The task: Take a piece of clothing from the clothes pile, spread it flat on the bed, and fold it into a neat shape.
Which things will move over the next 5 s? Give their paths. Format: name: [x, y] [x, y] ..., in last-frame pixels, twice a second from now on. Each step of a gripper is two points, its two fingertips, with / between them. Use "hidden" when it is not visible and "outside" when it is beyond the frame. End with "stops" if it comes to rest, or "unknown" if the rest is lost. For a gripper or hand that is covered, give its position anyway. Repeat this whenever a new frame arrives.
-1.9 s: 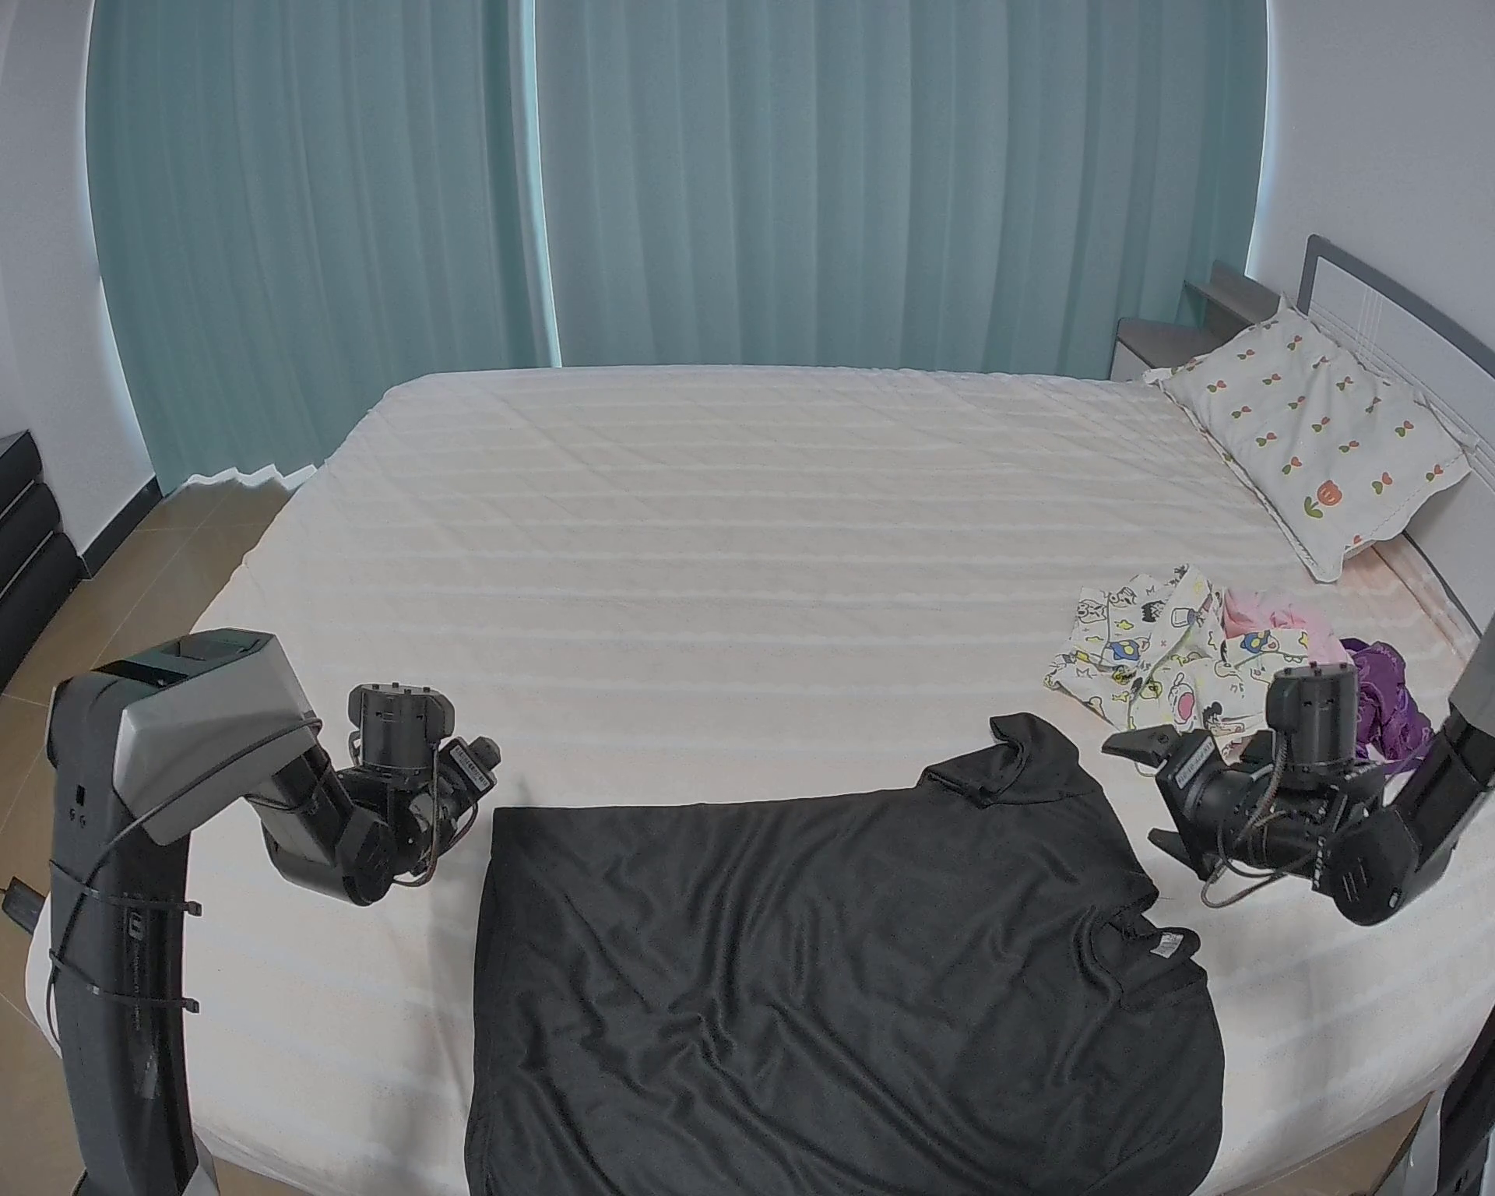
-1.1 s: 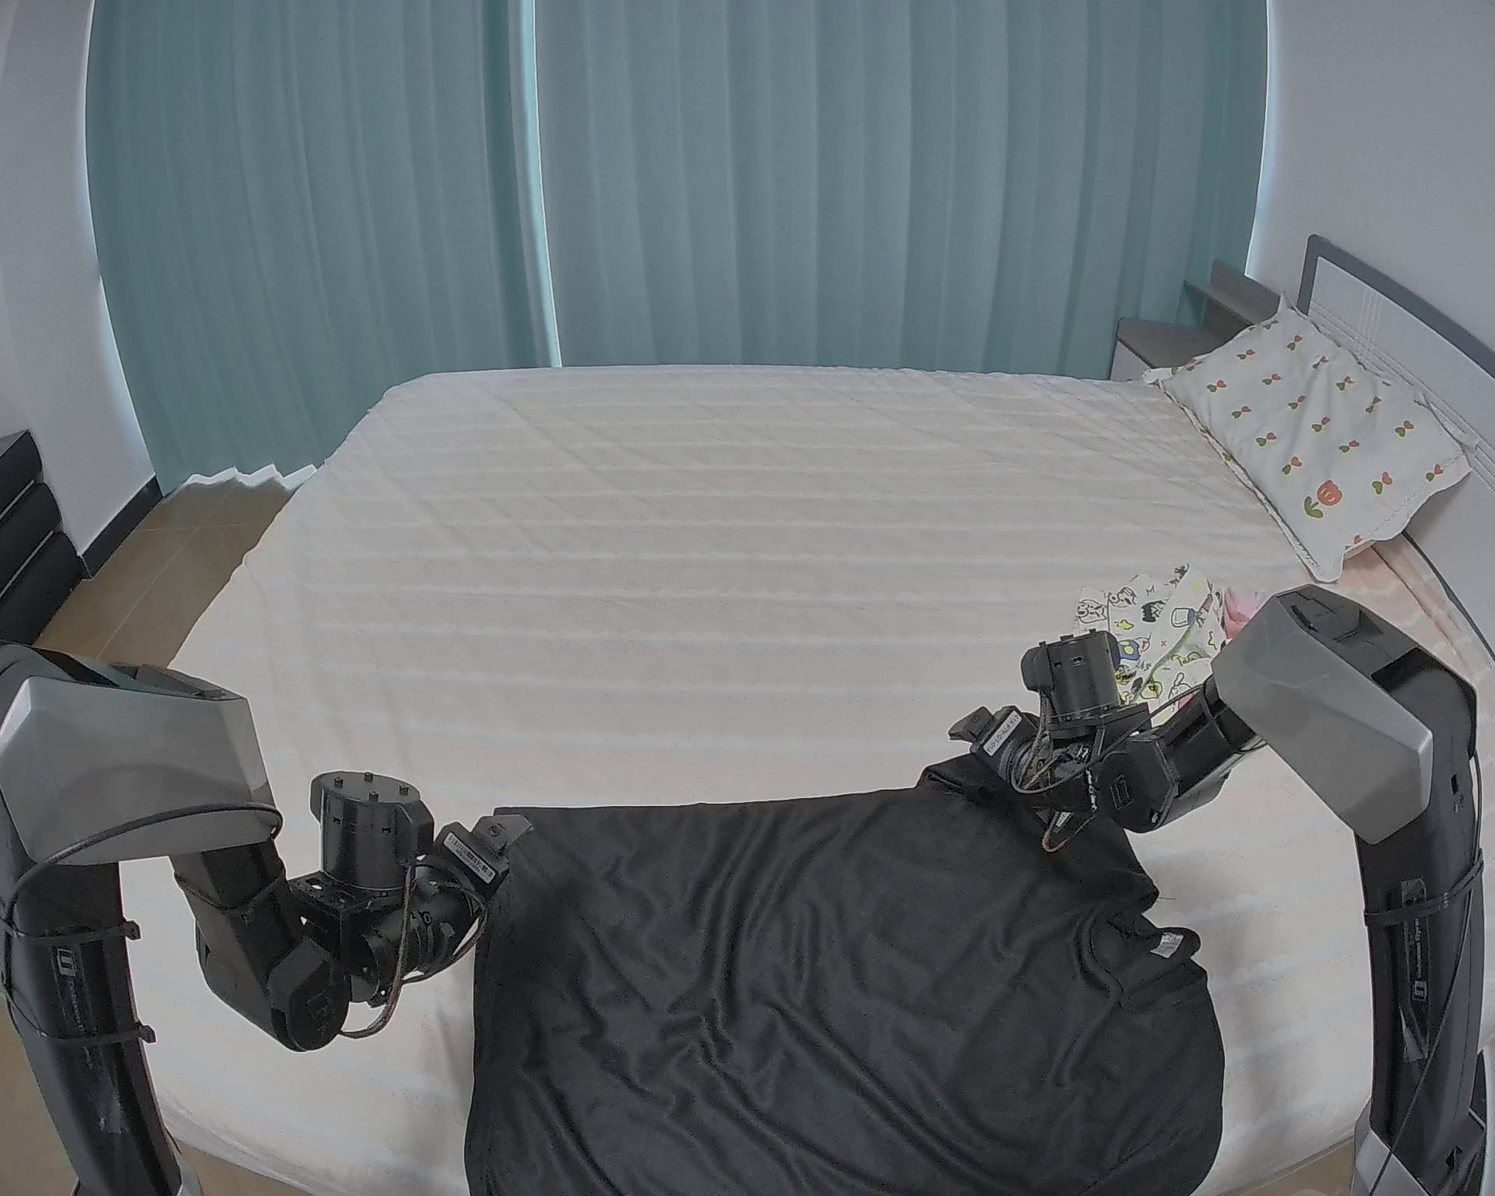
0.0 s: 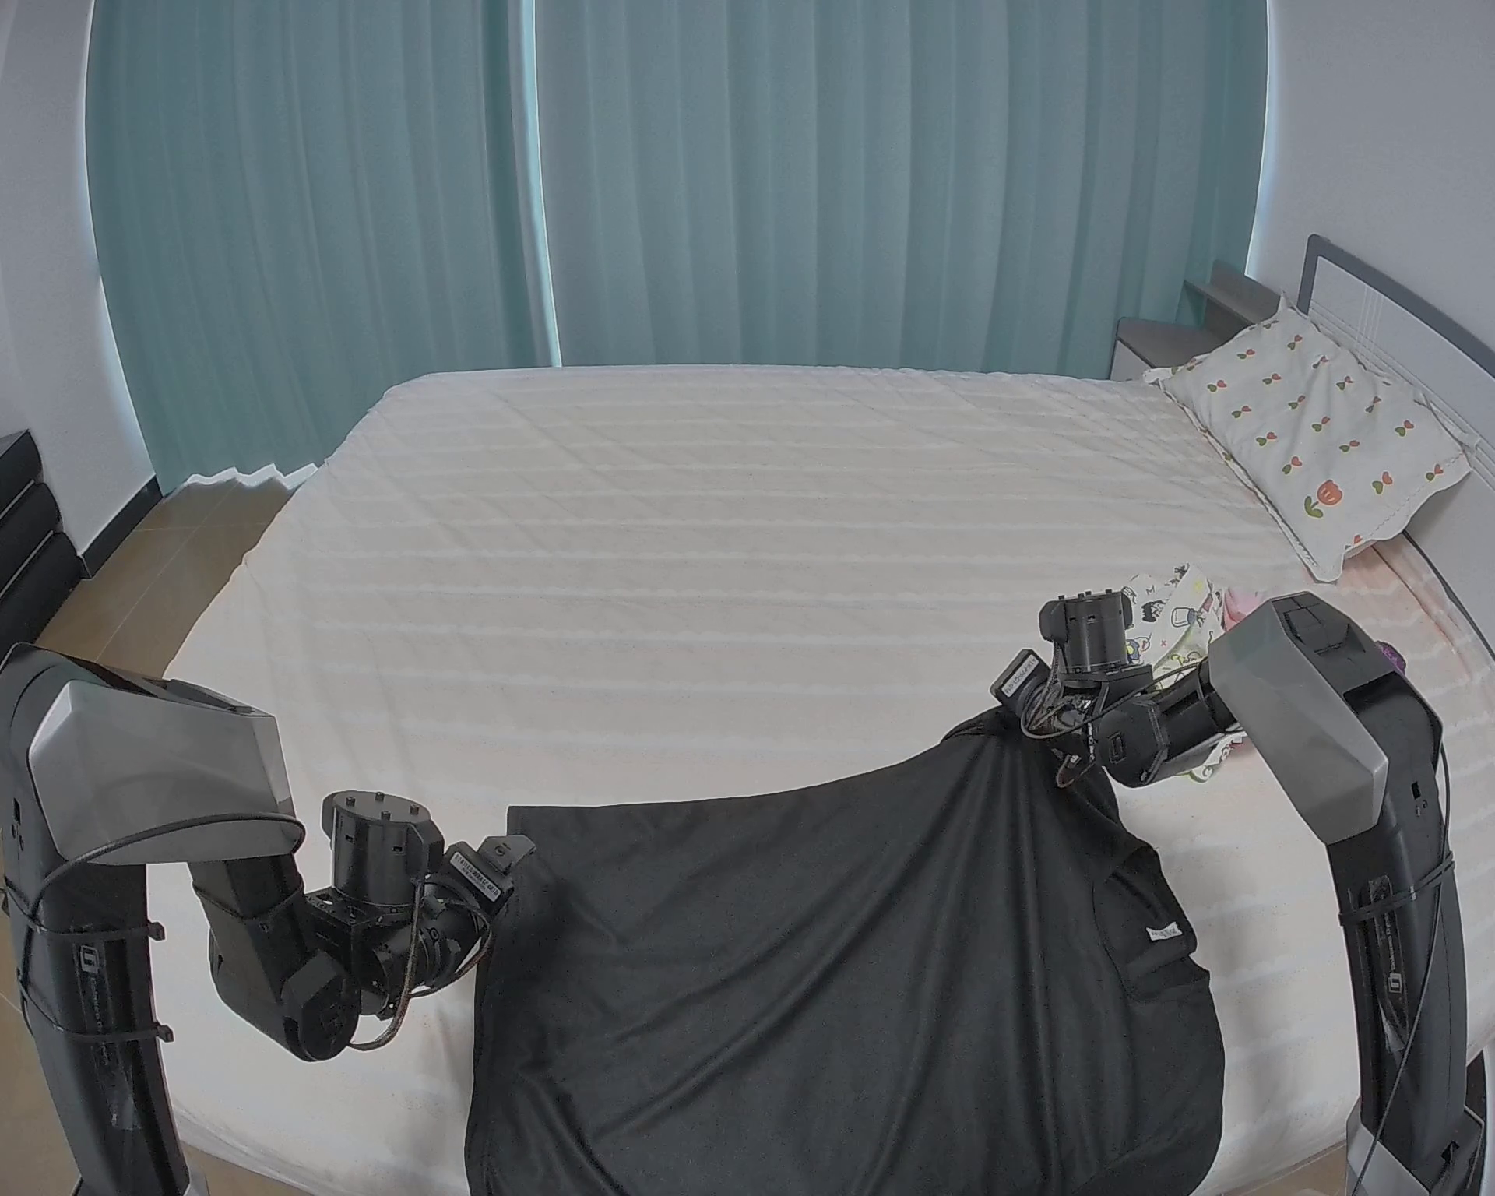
robot's left gripper: [470, 925]/[526, 846] [471, 929]/[528, 852] [472, 929]/[529, 852] [472, 928]/[530, 852] [472, 929]/[530, 852] [473, 929]/[530, 852] [474, 928]/[531, 851] [474, 928]/[530, 851] [466, 893]/[529, 822] [470, 838]/[541, 785] [516, 820]/[586, 779]
robot's right gripper: [1017, 696]/[1021, 701] [997, 655]/[1054, 719] [953, 667]/[1017, 727] [968, 700]/[971, 703] [952, 679]/[959, 685] [972, 646]/[1034, 704] [1078, 733]/[1136, 778] [1076, 764]/[1117, 790] [1135, 812]/[1138, 814] stops

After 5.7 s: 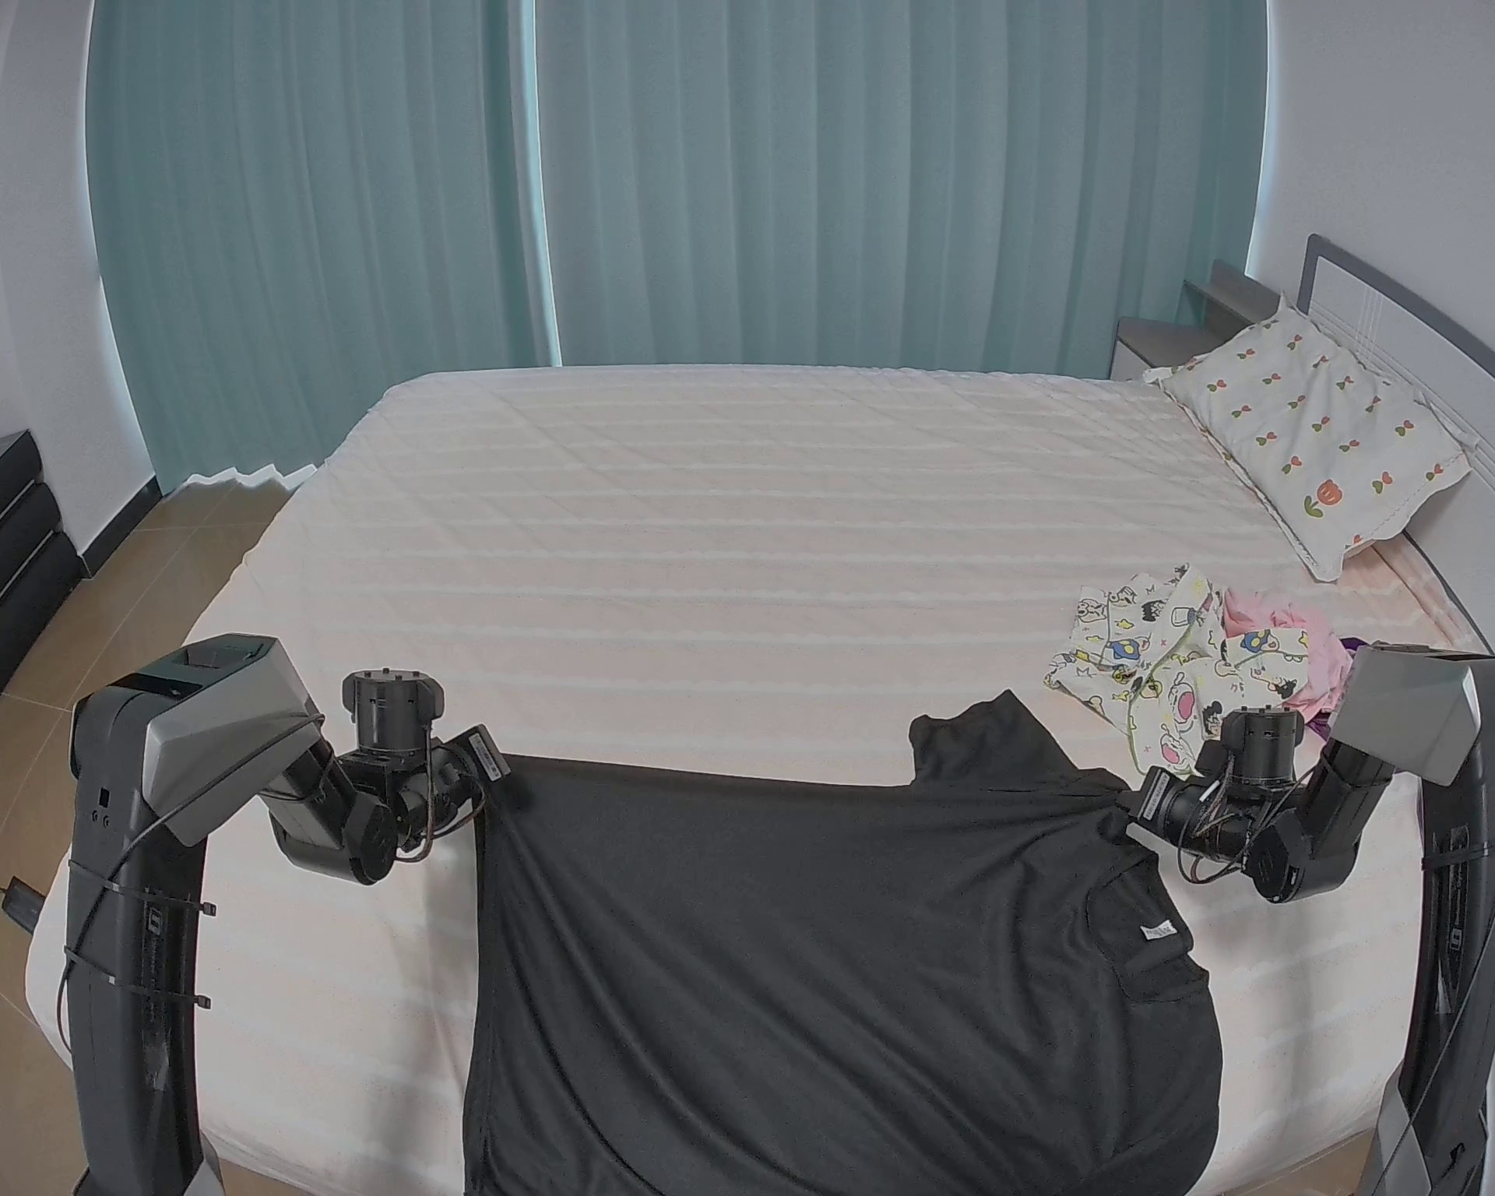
black T-shirt: [843, 976] [838, 973] [839, 974] [840, 943] [841, 904] [843, 865] [843, 854] stops
robot's left gripper: [476, 758]/[480, 755] [464, 741]/[475, 735] [431, 781]/[503, 738] [428, 895]/[505, 846] [459, 1015]/[539, 962] [454, 1029]/[536, 979] [467, 1016]/[554, 970] [498, 1000]/[503, 998] [466, 1019]/[470, 1017] [448, 1031]/[453, 1029] [445, 1038]/[450, 1036]
robot's right gripper: [1127, 796]/[1130, 798] [1125, 787]/[1128, 789] [1117, 756]/[1171, 799] [1168, 791]/[1211, 857] [1191, 837]/[1219, 916] [1178, 883]/[1208, 961] [1174, 878]/[1205, 956] [1137, 912]/[1184, 974] [1106, 941]/[1169, 975] [1111, 927]/[1176, 955] [1101, 923]/[1165, 948]

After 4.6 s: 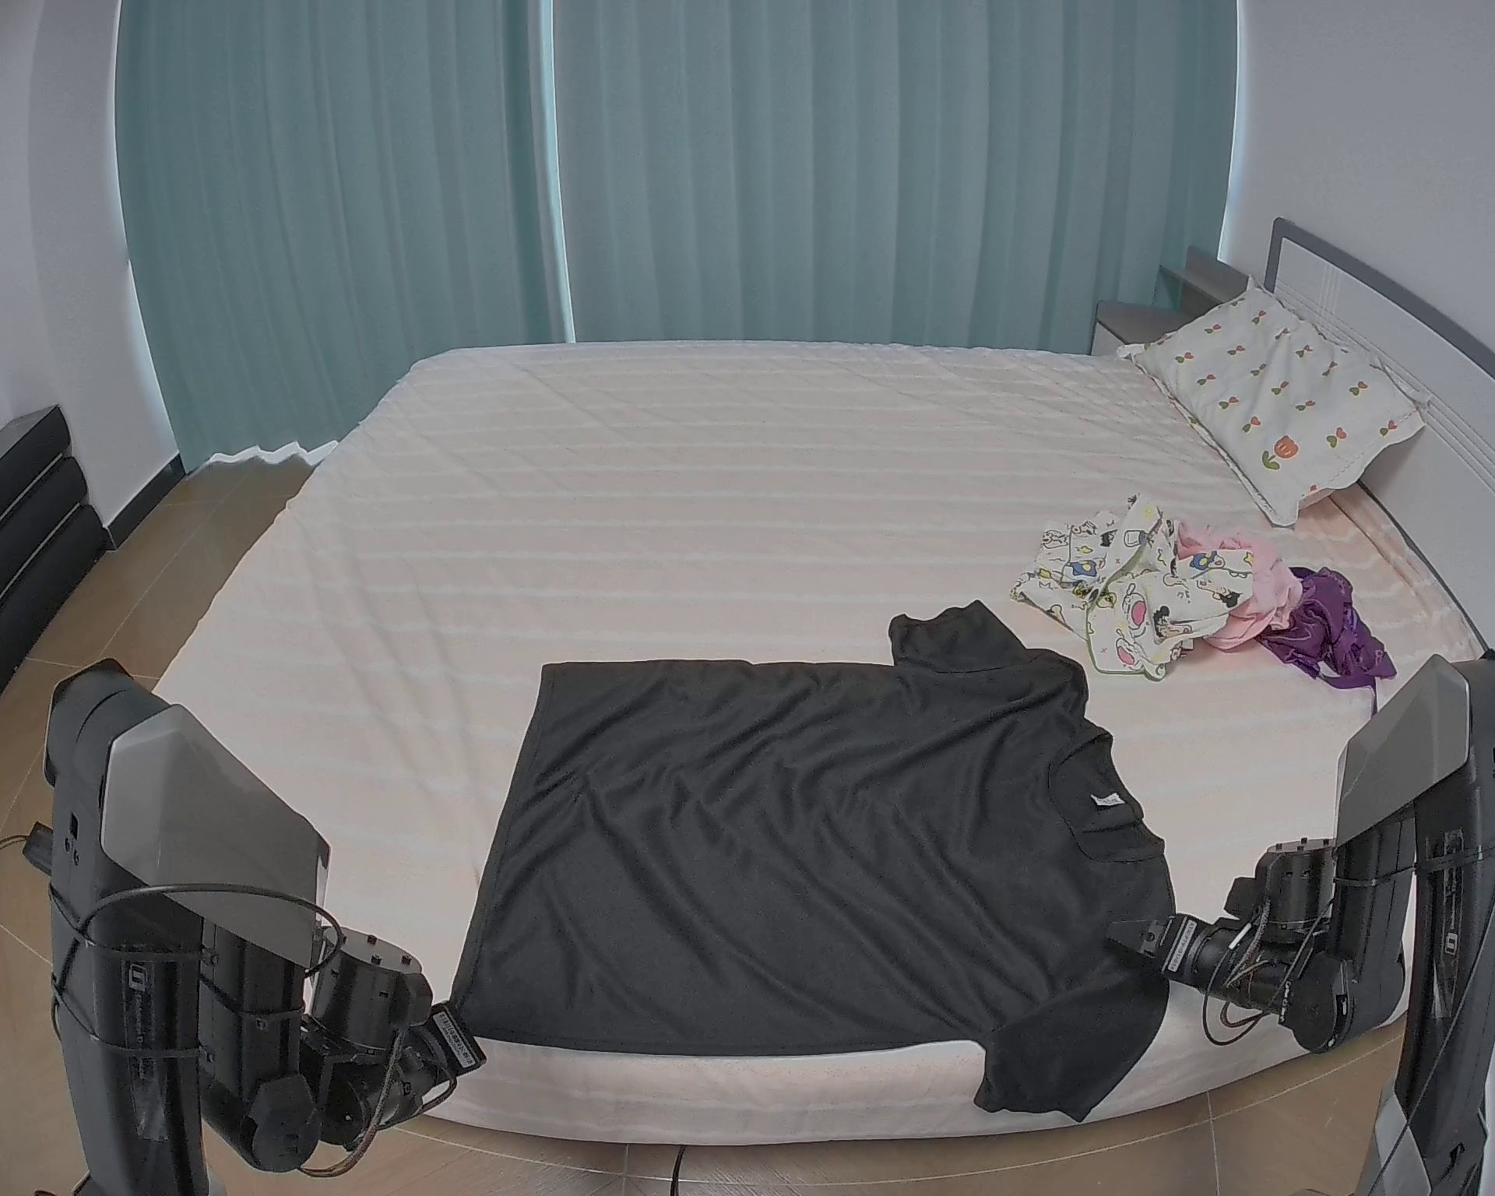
robot's left gripper: [443, 1034]/[448, 1032] [444, 1033]/[449, 1031] [454, 1012]/[459, 1009] [461, 1005]/[465, 1002] [461, 1007]/[465, 1004] [462, 1011]/[466, 1008] [462, 1012]/[466, 1009] [462, 1007]/[466, 1004] [448, 1001]/[452, 998] [430, 1031]/[435, 1030] [428, 1092]/[434, 1091]
robot's right gripper: [1114, 930]/[1179, 957] [1106, 921]/[1156, 940] [1124, 857]/[1127, 859] [1084, 788]/[1128, 802] [1117, 848]/[1180, 876] [1093, 971]/[1157, 1004] [1083, 993]/[1136, 1016] [1125, 1007]/[1129, 1009] [1174, 993]/[1179, 995] [1231, 1015]/[1236, 1017] [1252, 1031]/[1257, 1032]

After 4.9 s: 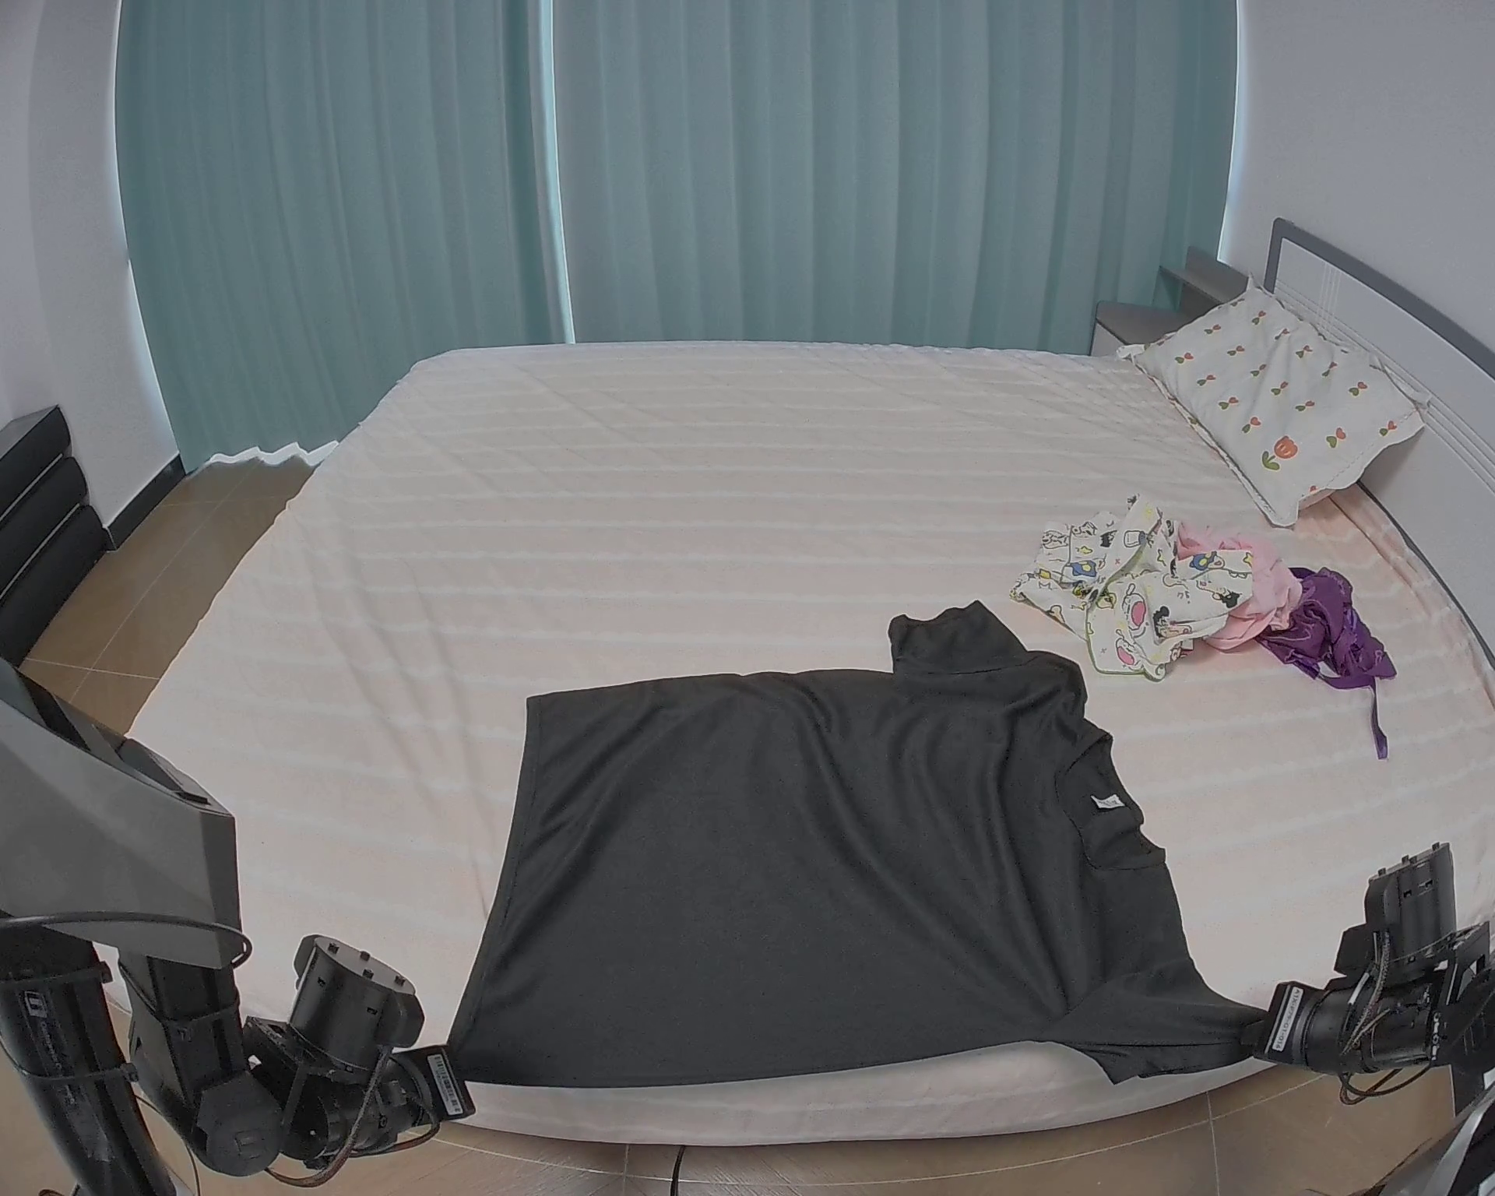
black T-shirt: [841, 876] [841, 871] [841, 867] [841, 852] [839, 840] stops
robot's left gripper: [435, 1077]/[440, 1076] [417, 1121]/[424, 1121] [428, 1090]/[434, 1089] [434, 948]/[440, 946] [447, 880]/[452, 878] [460, 872]/[465, 870] [480, 867]/[484, 865] [448, 885]/[519, 851] [402, 922]/[486, 877] [384, 964]/[466, 911] [403, 981]/[485, 926]
robot's right gripper: [1249, 1032]/[1254, 1033] [1257, 1038]/[1261, 1039] [1247, 983]/[1252, 984] [1239, 864]/[1243, 866] [1216, 806]/[1220, 808] [1189, 780]/[1193, 782] [1157, 774]/[1162, 776] [1144, 778]/[1148, 780] [1151, 812]/[1155, 815] [1169, 887]/[1174, 889] [1160, 919]/[1182, 928]

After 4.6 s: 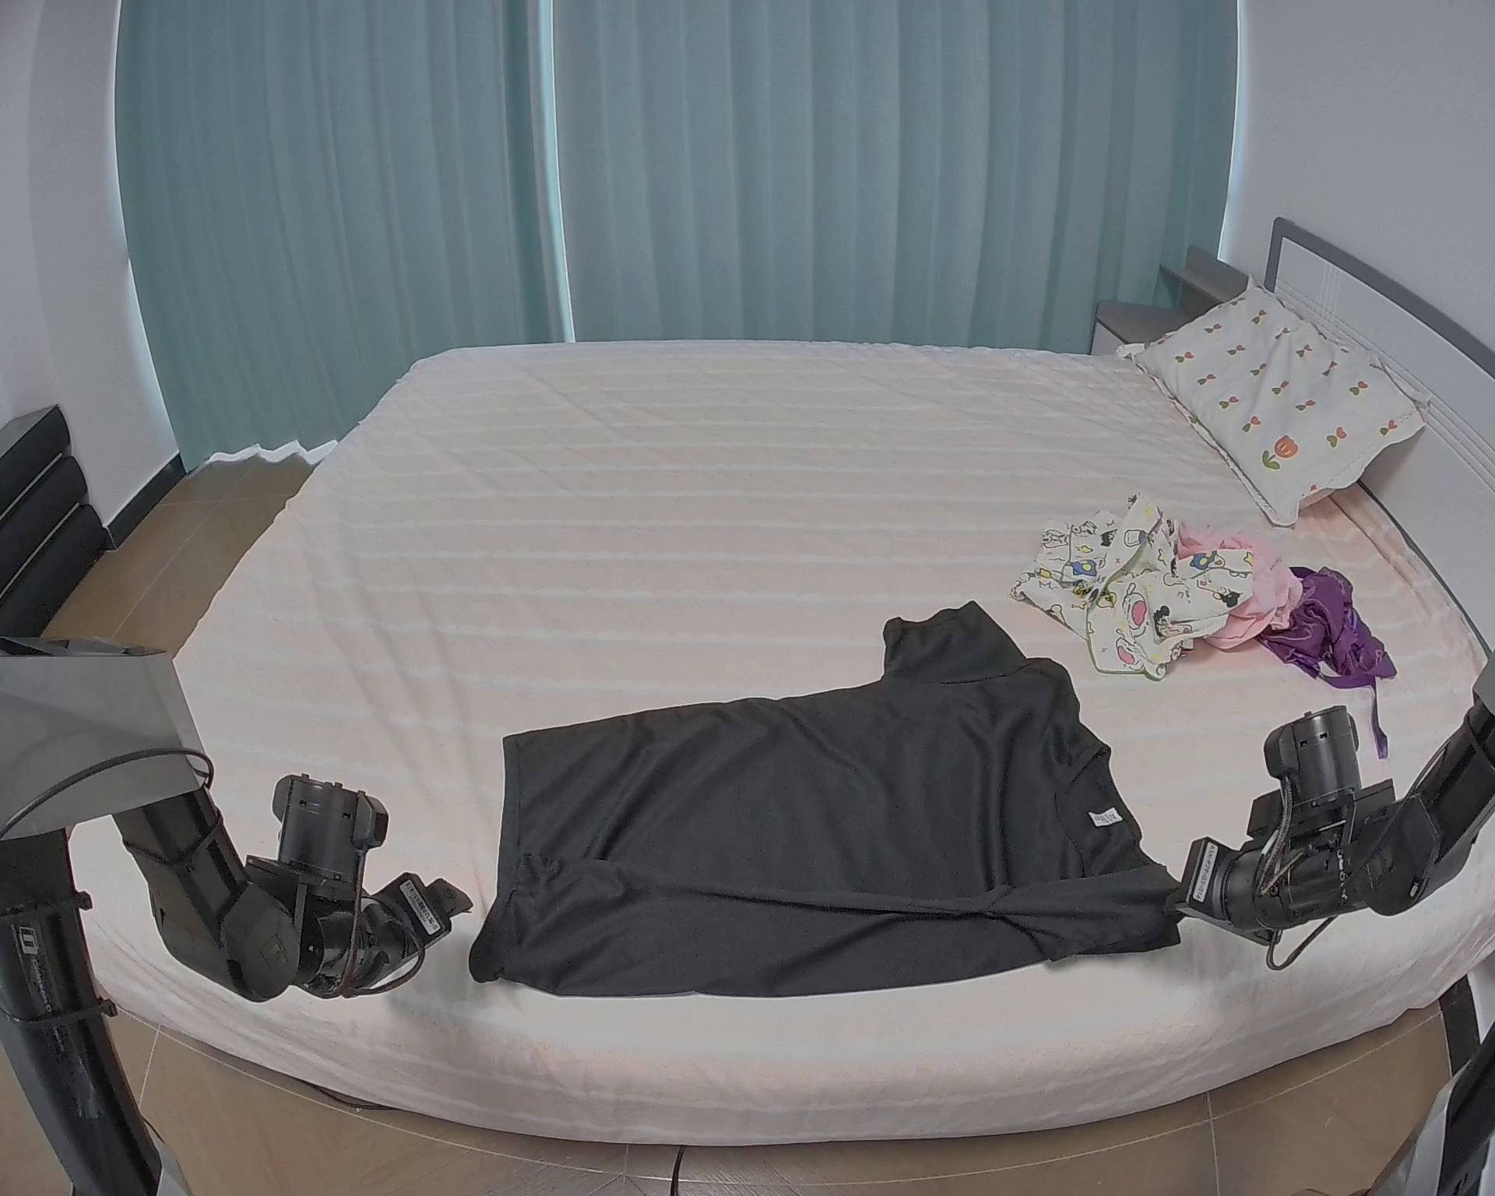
black T-shirt: [839, 836] [843, 840] [843, 841] [843, 867] [843, 882] [843, 888] [842, 885] stops
robot's left gripper: [385, 961]/[465, 905] [406, 984]/[489, 930] [427, 979]/[506, 921] [430, 974]/[504, 913] [431, 980]/[505, 919] [432, 981]/[507, 921] [427, 976]/[501, 915] [424, 979]/[494, 915] [436, 912]/[506, 848] [484, 905]/[566, 863] [494, 922]/[579, 889]
robot's right gripper: [1170, 903]/[1174, 905] [1142, 912]/[1195, 933] [1126, 850]/[1193, 905] [1117, 855]/[1175, 907] [1123, 889]/[1181, 926] [1112, 898]/[1170, 932] [1148, 889]/[1151, 891] [1172, 840]/[1174, 842] [1162, 844]/[1165, 847] [1151, 858]/[1154, 860] [1147, 866]/[1150, 868]

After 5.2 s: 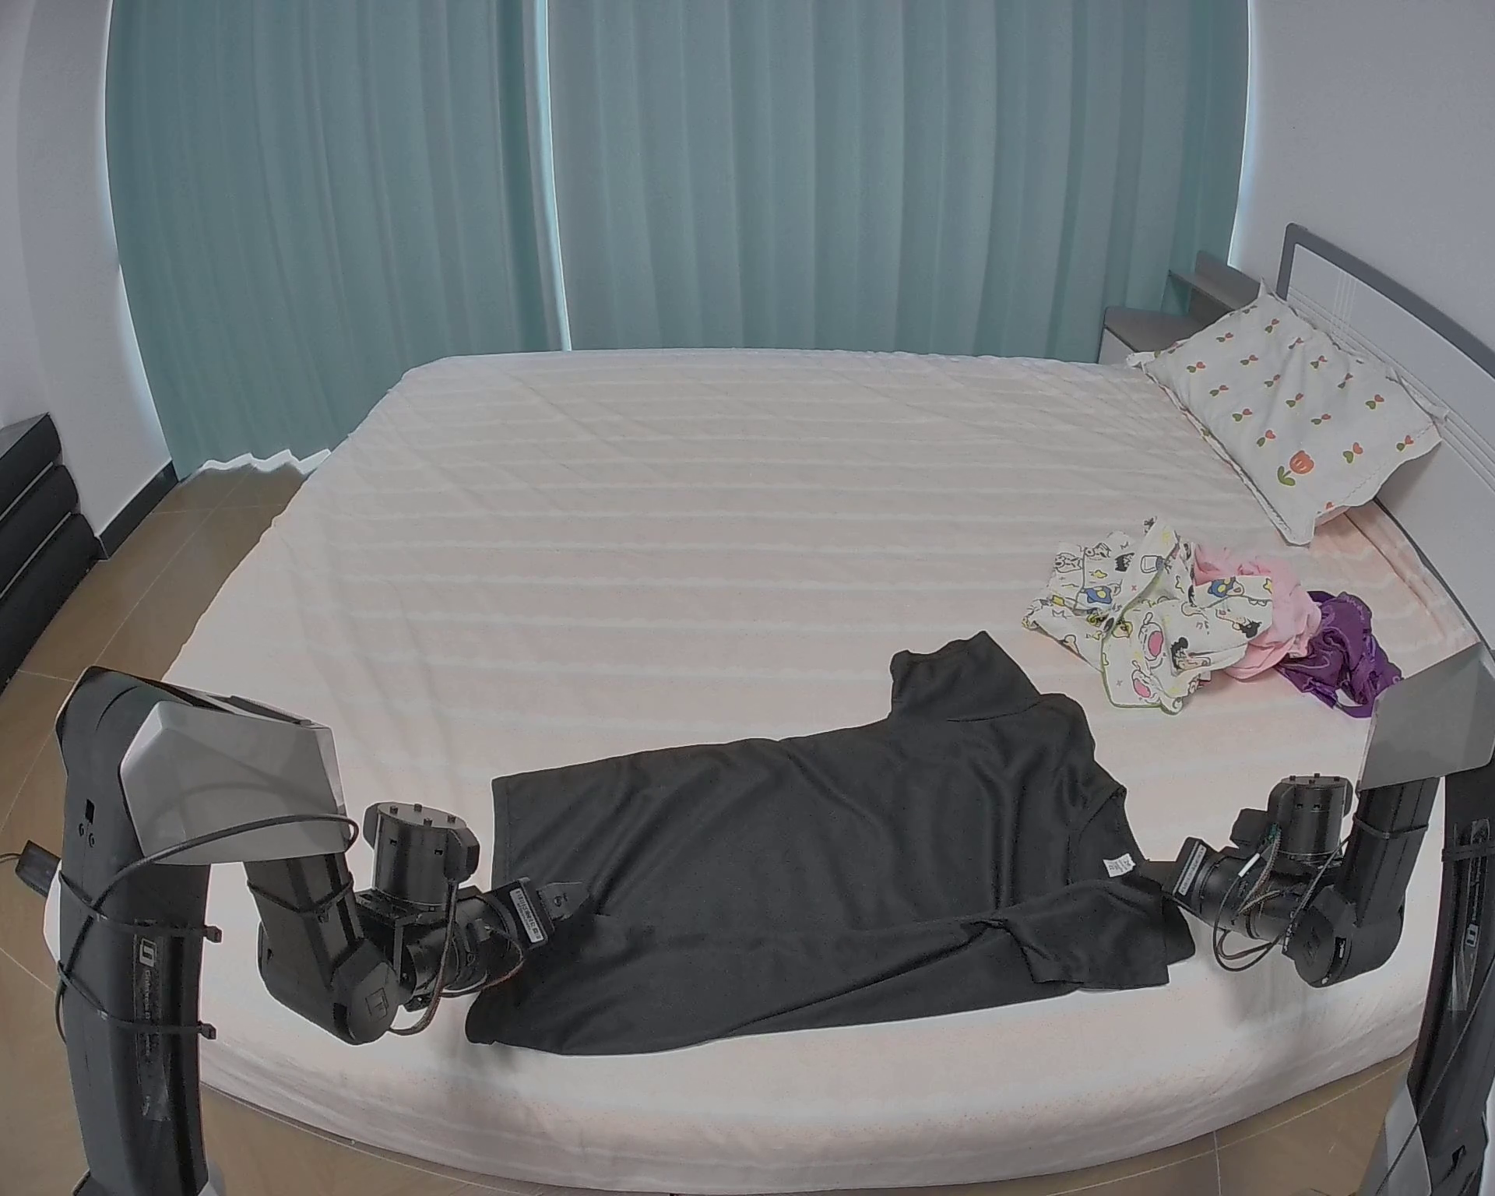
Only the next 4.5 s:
robot's left gripper: [495, 925]/[580, 891] [523, 924]/[528, 922] [488, 926]/[494, 924] [486, 920]/[499, 915] [460, 913]/[543, 876] [460, 921]/[542, 902] [485, 921]/[534, 910] [480, 919]/[485, 918] [453, 924]/[458, 922] [445, 961]/[450, 961]
robot's right gripper: [1147, 866]/[1150, 868] [1148, 864]/[1151, 866] [1158, 844]/[1160, 846] [1163, 836]/[1165, 838] [1155, 846]/[1158, 848] [1152, 850]/[1155, 852] [1149, 852]/[1151, 854] [1157, 841]/[1159, 843] [1173, 817]/[1176, 819] [1180, 819]/[1183, 821]

